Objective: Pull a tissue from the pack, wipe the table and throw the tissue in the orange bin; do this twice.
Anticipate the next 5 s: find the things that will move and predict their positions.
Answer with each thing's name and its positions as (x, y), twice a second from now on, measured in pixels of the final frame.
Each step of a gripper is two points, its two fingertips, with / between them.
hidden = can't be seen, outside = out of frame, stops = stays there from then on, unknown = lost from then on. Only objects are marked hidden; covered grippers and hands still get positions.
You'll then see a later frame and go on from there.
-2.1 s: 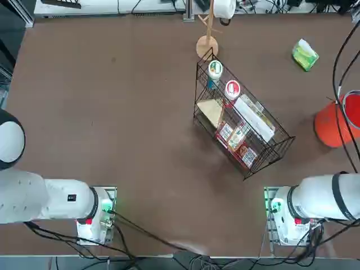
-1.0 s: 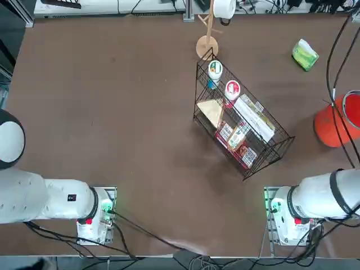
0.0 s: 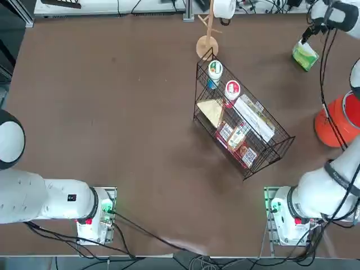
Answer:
white tissue: (305, 47) (305, 47) (305, 47) (305, 47) (306, 47) (309, 46) (308, 46) (304, 46) (287, 58) (270, 71) (257, 84)
right gripper: (302, 43)/(314, 39) (304, 50)/(312, 44) (306, 55)/(310, 48) (306, 55)/(309, 49) (307, 53)/(308, 51) (310, 48)/(311, 47) (308, 45)/(310, 44) (304, 43)/(306, 42) (288, 52)/(290, 51) (272, 66)/(274, 66) (259, 79)/(261, 79)

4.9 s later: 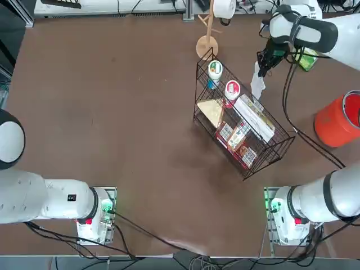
white tissue: (258, 82) (256, 90) (256, 97) (255, 103) (254, 105) (253, 106) (253, 107) (255, 108) stops
right gripper: (259, 76)/(262, 76) (257, 85)/(260, 85) (257, 92)/(259, 92) (256, 100)/(259, 100) (255, 101)/(257, 101) (253, 103)/(255, 103) (253, 104)/(256, 104) (255, 105)/(257, 105) stops

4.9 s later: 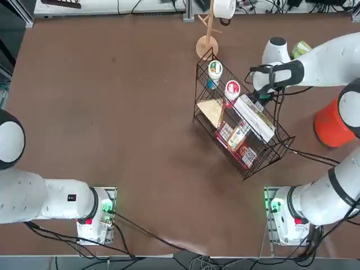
white tissue: (255, 110) (254, 110) (252, 107) (248, 103) (248, 103) (254, 107) (257, 109) (251, 105) (251, 105) (263, 93) (281, 86)
right gripper: (255, 107)/(257, 107) (254, 107)/(257, 107) (251, 104)/(254, 104) (247, 100)/(249, 100) (247, 100)/(250, 100) (254, 104)/(257, 104) (258, 106)/(260, 106) (250, 102)/(253, 102) (250, 100)/(253, 100) (263, 85)/(265, 85) (284, 78)/(286, 78)

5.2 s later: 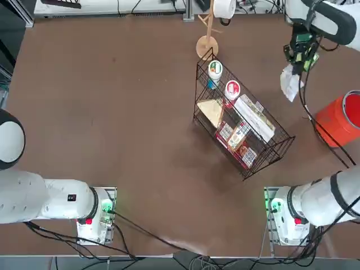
white tissue: (291, 83) (313, 90) (335, 97) (357, 103) (357, 109) (356, 107) hidden hidden hidden hidden hidden
right gripper: (294, 75)/(296, 75) outside outside outside outside (358, 92)/(359, 92) (352, 92)/(356, 91) (340, 77)/(343, 75) (327, 62)/(330, 60) (314, 53)/(318, 49) (308, 56)/(311, 51)

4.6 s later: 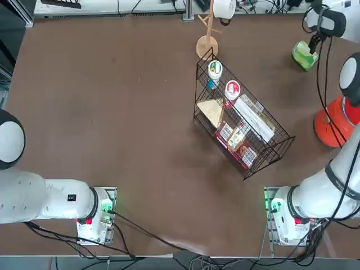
white tissue: (305, 50) (305, 50) (305, 50) (305, 50) (308, 47) (311, 43) (306, 48) (289, 67) (270, 88) (260, 100) (258, 104)
right gripper: (311, 54)/(314, 49) (307, 57)/(310, 51) (305, 59)/(308, 55) (307, 56)/(309, 54) (311, 49)/(312, 48) (316, 41)/(318, 40) (306, 43)/(307, 42) (287, 60)/(289, 60) (269, 80)/(272, 80) (259, 91)/(261, 91) (257, 97)/(259, 97)

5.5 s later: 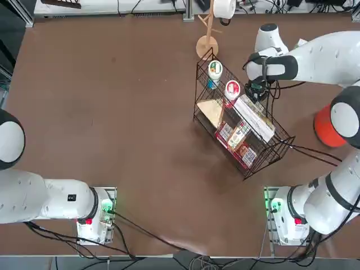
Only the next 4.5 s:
white tissue: (256, 108) (258, 110) (260, 112) (262, 113) (263, 114) (264, 116) (266, 119) (269, 123) (268, 121) (266, 118)
right gripper: (255, 103)/(257, 103) (258, 106)/(260, 106) (260, 108)/(262, 108) (262, 110)/(265, 110) (263, 111)/(265, 111) (264, 113)/(266, 113) (267, 117)/(269, 117) (270, 120)/(272, 120) (269, 119)/(272, 119) (266, 116)/(268, 116)

